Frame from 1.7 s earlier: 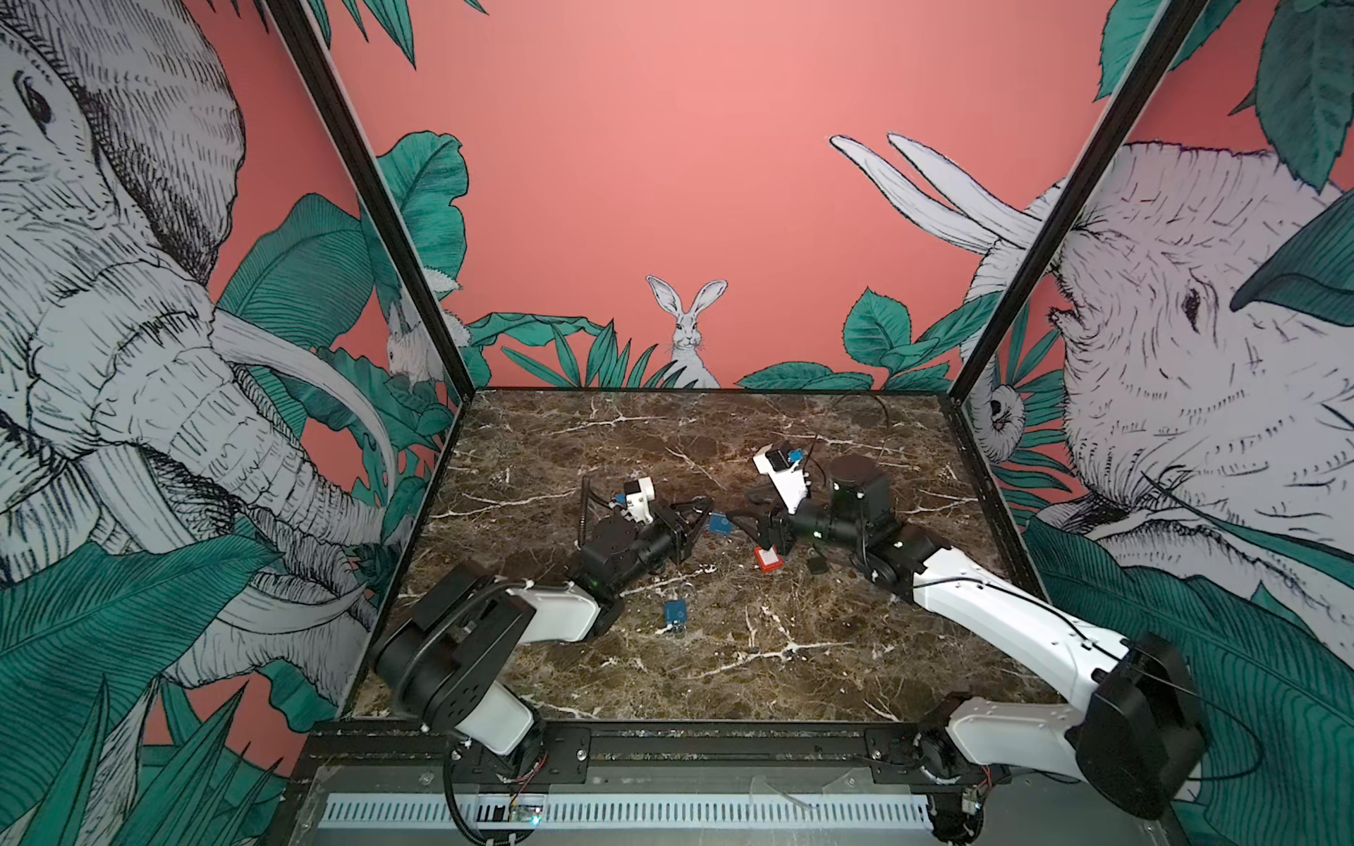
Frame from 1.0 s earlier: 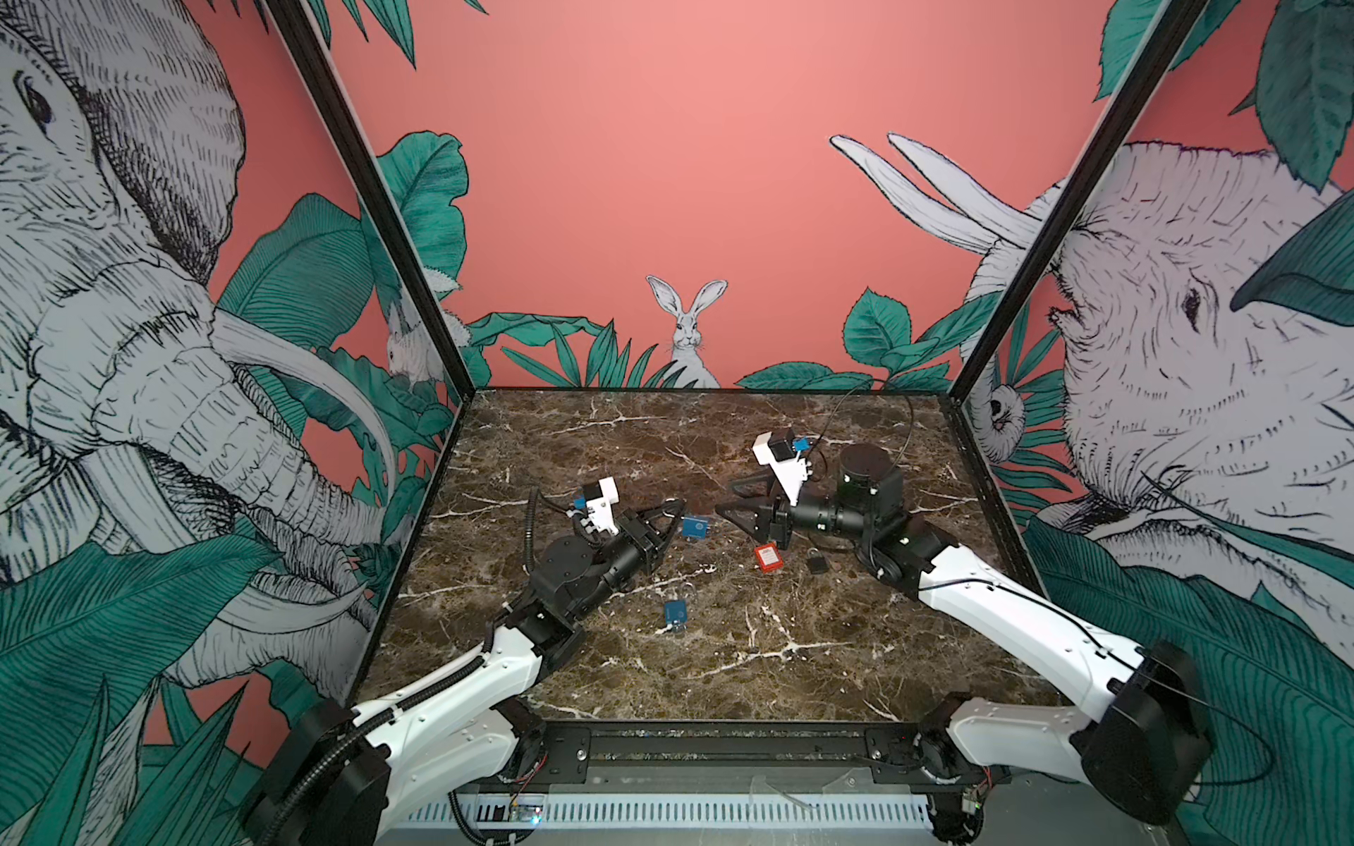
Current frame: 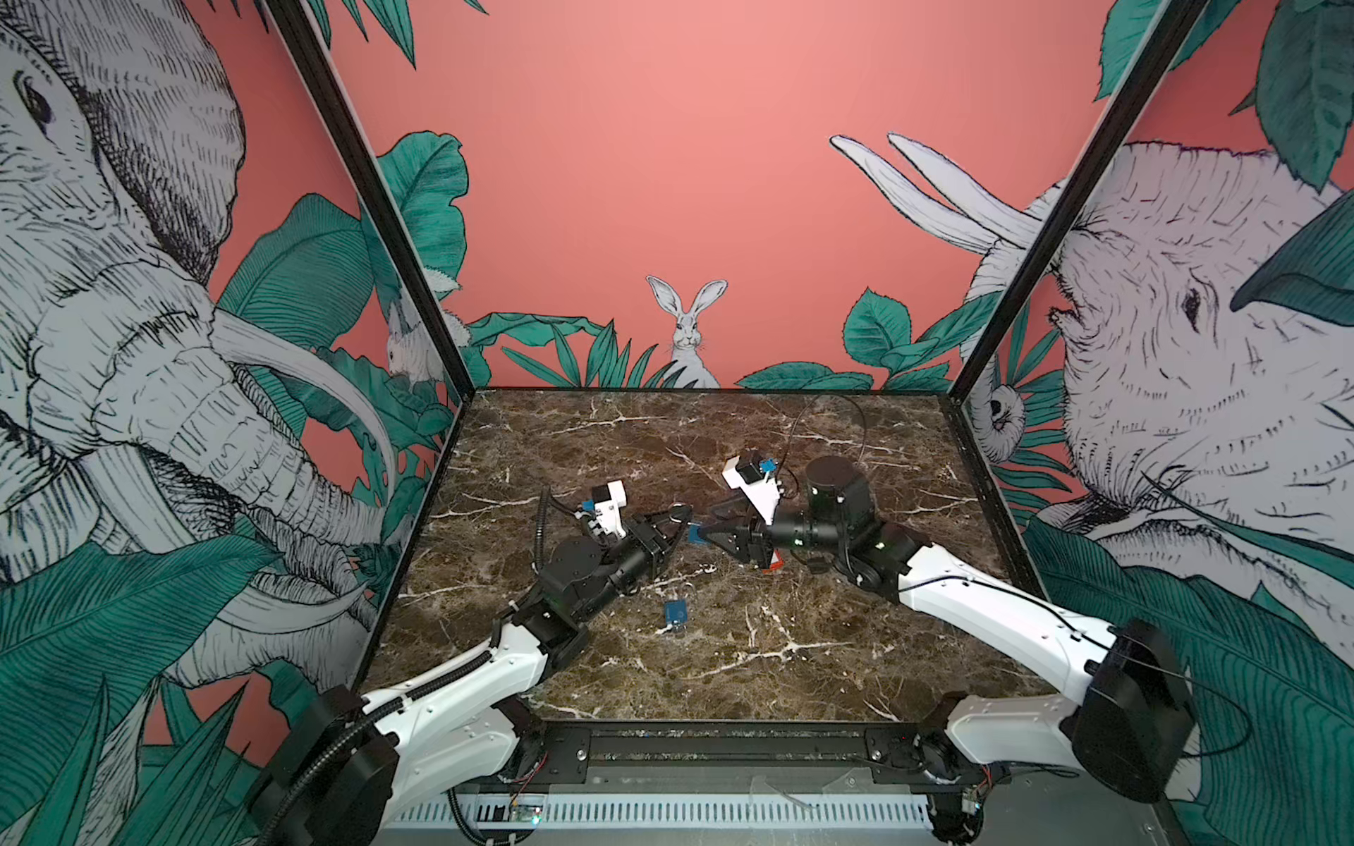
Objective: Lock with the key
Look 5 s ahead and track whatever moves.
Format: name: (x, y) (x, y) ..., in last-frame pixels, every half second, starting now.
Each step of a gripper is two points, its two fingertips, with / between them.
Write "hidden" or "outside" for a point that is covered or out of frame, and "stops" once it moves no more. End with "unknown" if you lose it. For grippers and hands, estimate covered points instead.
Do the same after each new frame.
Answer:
blue padlock with key: (690, 531) (691, 529) (693, 527) (708, 519) (720, 516) (718, 518) (719, 516) (728, 503) (733, 498) stops
left gripper: (690, 510)/(681, 527) (690, 507)/(682, 525) (690, 504)/(683, 523) (686, 475)/(677, 502) (699, 464)/(688, 486) (713, 479)/(701, 494) stops
right gripper: (700, 514)/(696, 533) (700, 517)/(696, 533) (700, 519)/(696, 533) (714, 514)/(711, 527) (724, 508)/(723, 521) (721, 508)/(721, 519) (726, 503)/(726, 516) (732, 493)/(732, 503) (737, 489)/(737, 500) stops

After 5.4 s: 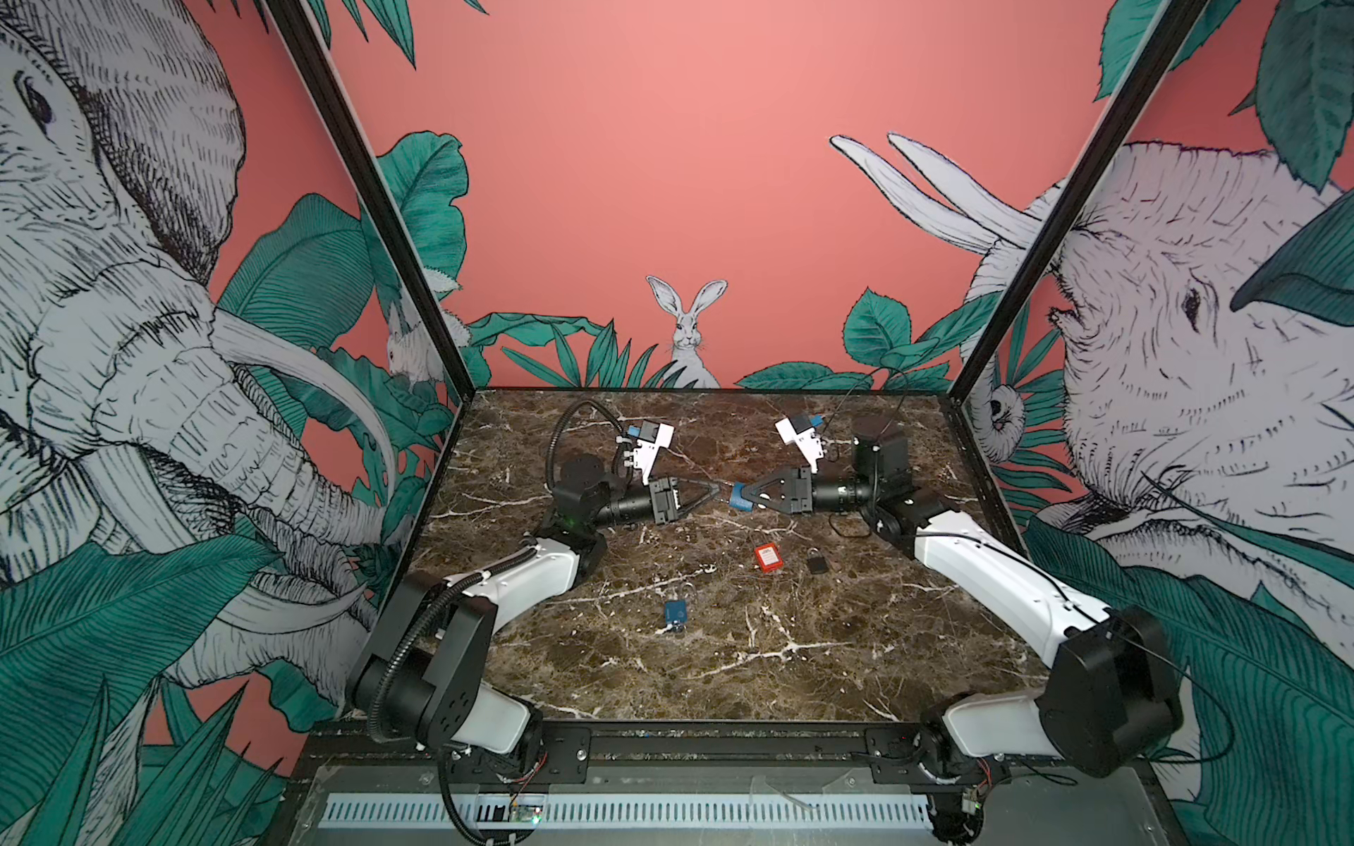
left gripper: (715, 484)/(711, 493) (715, 484)/(711, 493) (717, 482)/(714, 489) (719, 479)/(717, 486) (717, 481)/(715, 489) (715, 484)/(713, 491) (717, 486)/(716, 494) (717, 485)/(717, 493) (722, 484)/(722, 493) (732, 484)/(732, 495) (740, 483)/(740, 497)

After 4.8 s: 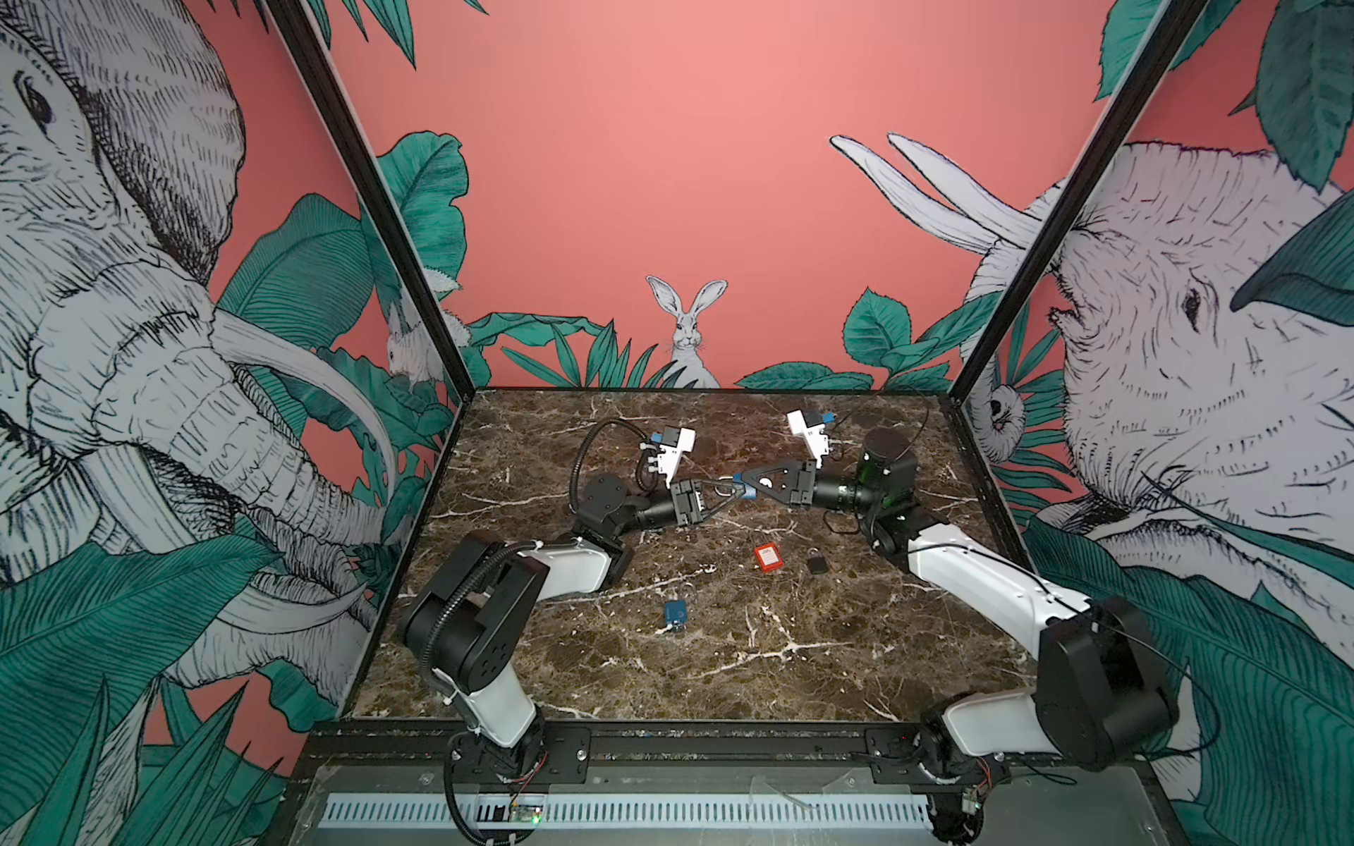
blue padlock with key: (743, 486) (745, 486) (743, 482) (741, 479) (741, 480) (741, 480) (741, 480) (742, 484) (725, 490) (703, 497) (688, 505)
left gripper: (738, 484)/(738, 497) (743, 482)/(743, 497) (741, 478)/(741, 491) (737, 476)/(737, 489) (736, 476)/(736, 491) (736, 476)/(736, 491) (736, 476)/(736, 491) (738, 479)/(738, 492) (722, 486)/(723, 498) (702, 493)/(703, 505) (688, 501)/(690, 514)
right gripper: (745, 474)/(745, 484) (743, 476)/(745, 486) (785, 467)/(789, 480) (774, 473)/(777, 482) (768, 474)/(770, 482) (757, 480)/(759, 486) (757, 480)/(759, 486) (759, 482)/(759, 488) (760, 502)/(758, 510) (761, 527)/(756, 536) (751, 539)/(745, 552)

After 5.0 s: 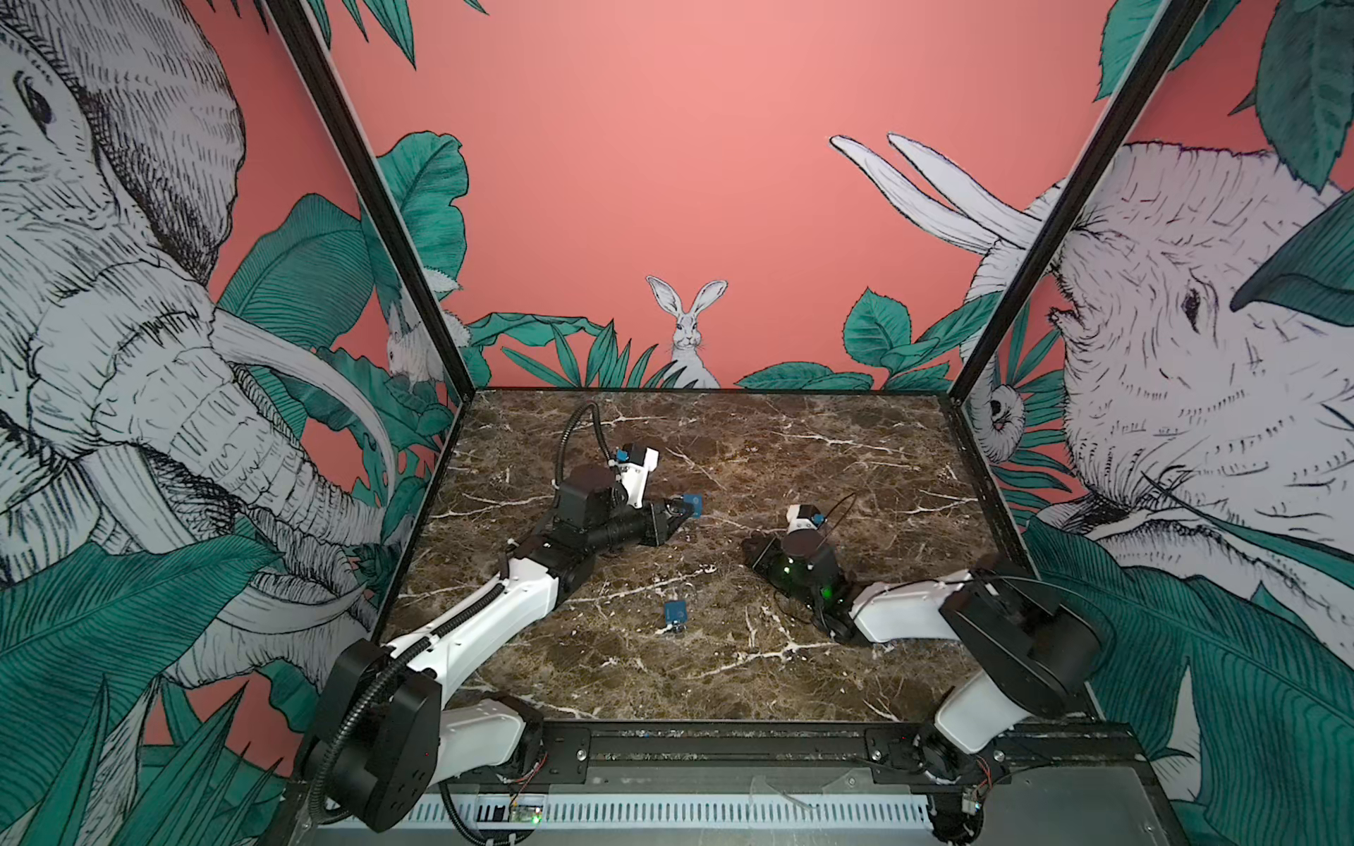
blue padlock with key: (688, 505) (684, 509) (683, 510) (690, 501) (726, 520) (724, 554) (722, 562) (719, 565) (719, 565) hidden hidden
left gripper: (688, 501)/(690, 514) (684, 505)/(686, 517) (683, 505)/(685, 518) (690, 497)/(692, 510) (728, 514)/(719, 525) (726, 548)/(717, 556) (724, 556)/(715, 564) (732, 541)/(715, 554) (709, 482)/(696, 508) (673, 518)/(662, 552) (652, 539)/(643, 575)
right gripper: (751, 539)/(745, 552) (748, 550)/(739, 564) (747, 550)/(740, 567) (757, 533)/(757, 556) (815, 529)/(808, 563) (804, 541)/(808, 573) (800, 543)/(808, 575) (800, 546)/(808, 577) (768, 522)/(774, 552) (709, 558)/(724, 586) (675, 585)/(692, 614)

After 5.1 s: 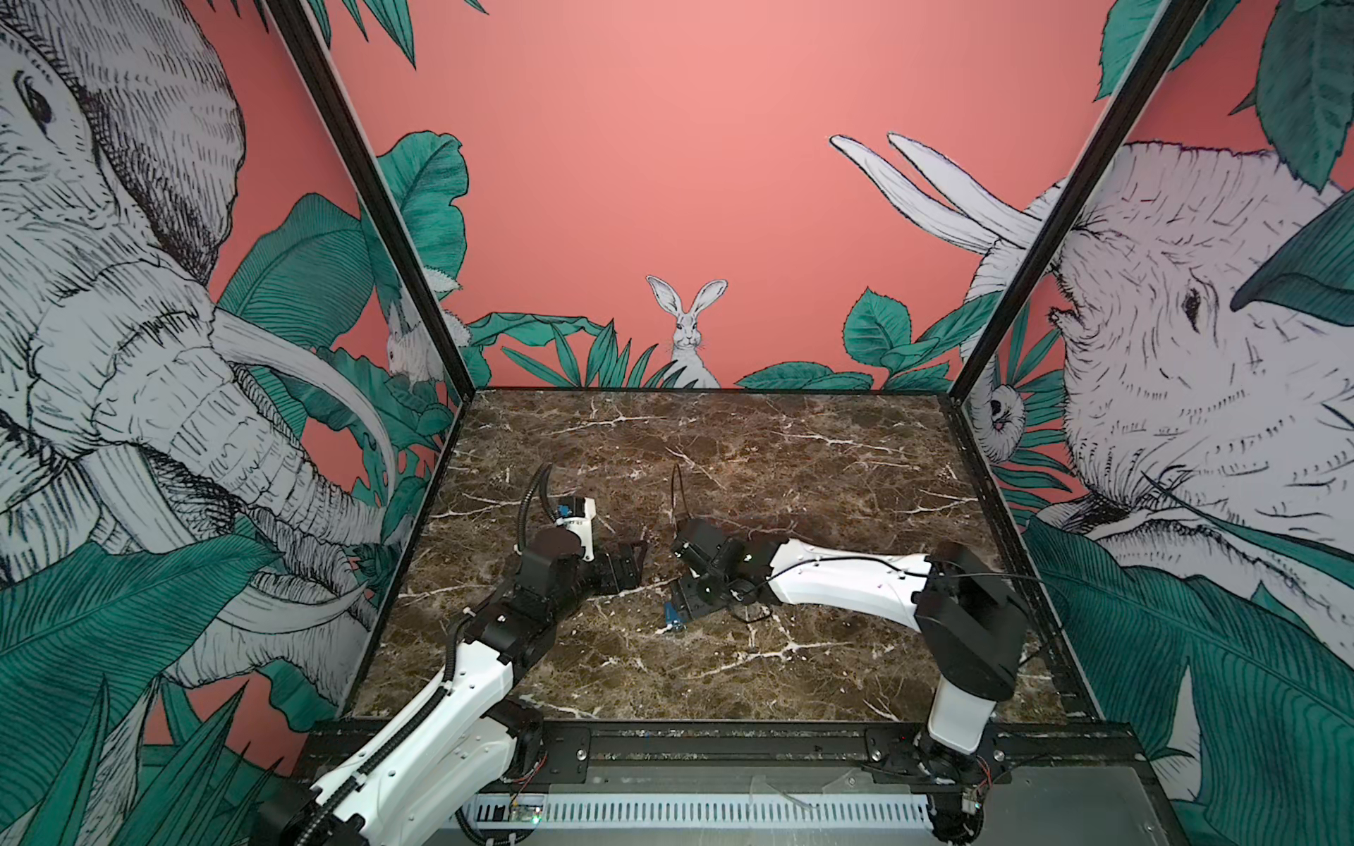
blue padlock with key: (675, 613) (675, 613) hidden hidden hidden hidden hidden hidden hidden hidden (666, 531)
left gripper: (647, 544)/(639, 580) (636, 544)/(628, 582) (635, 544)/(628, 582) (637, 543)/(631, 579) (647, 538)/(642, 568) (659, 535)/(655, 558) (676, 537)/(674, 557) (685, 537)/(683, 556) (685, 539)/(683, 554) (683, 541)/(681, 550) (667, 511)/(660, 531)
right gripper: (669, 590)/(685, 620) (658, 598)/(674, 627) (656, 606)/(673, 632) (661, 606)/(677, 630) (678, 593)/(696, 617) (691, 580)/(710, 605) (685, 572)/(706, 597) (679, 569)/(700, 596) (679, 569)/(700, 596) (677, 567)/(698, 594) (700, 525)/(716, 548)

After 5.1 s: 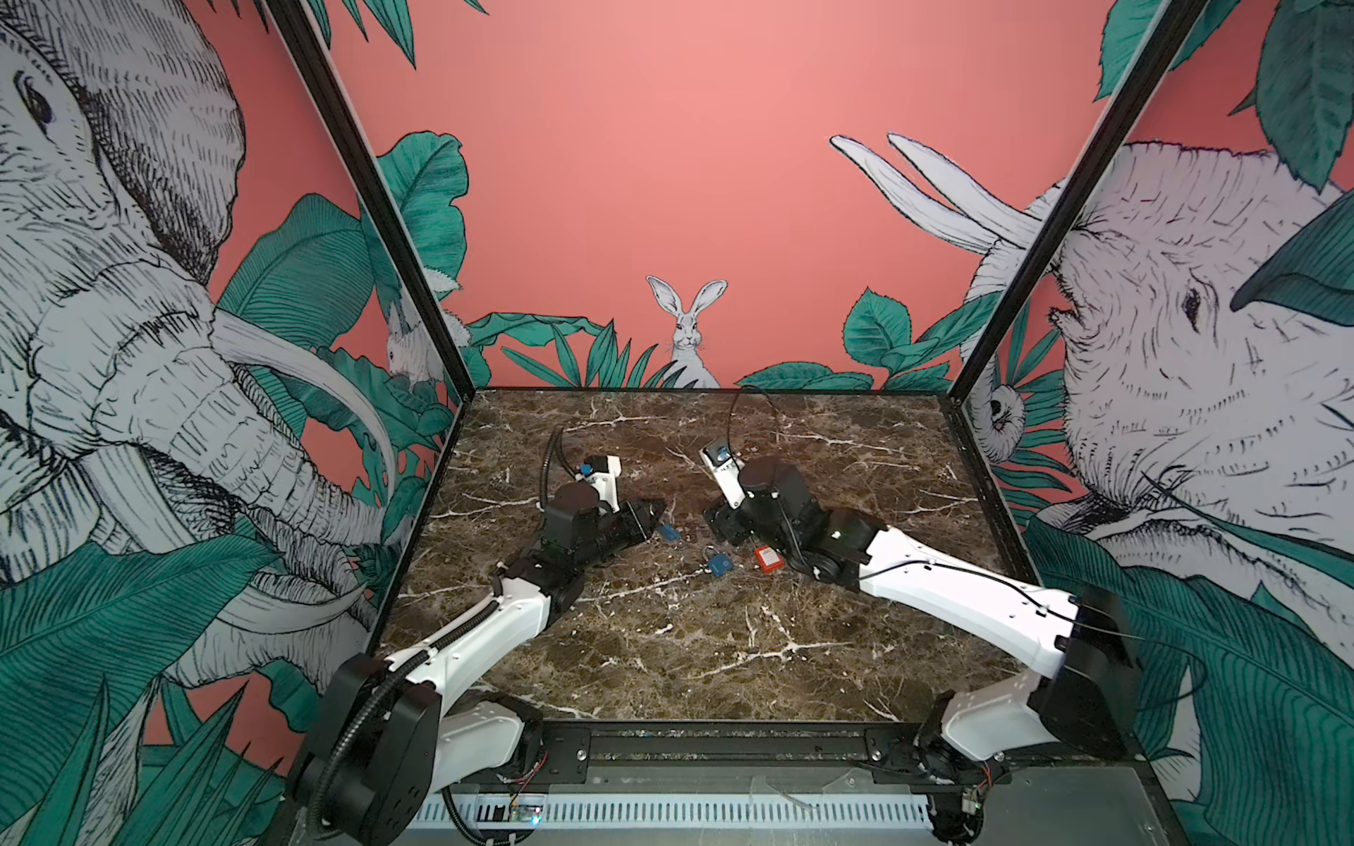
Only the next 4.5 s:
blue padlock with key: (666, 531) (662, 505) (673, 505) (683, 504) (685, 503) (688, 497) (702, 491) (716, 493) (711, 511) (713, 510)
left gripper: (664, 505)/(656, 527) (656, 480)/(650, 501) (664, 482)/(657, 502) (671, 484)/(665, 503) (674, 482)/(668, 502) (677, 474)/(670, 496) (676, 474)/(667, 502) (676, 486)/(664, 519) (695, 511)/(675, 538) (712, 507)/(702, 524)
right gripper: (704, 516)/(719, 539) (717, 518)/(741, 554) (705, 516)/(730, 548) (692, 514)/(719, 543) (688, 507)/(703, 526) (689, 499)/(697, 513) (703, 490)/(707, 503) (721, 488)/(721, 500) (717, 502)/(719, 514) (719, 503)/(719, 516)

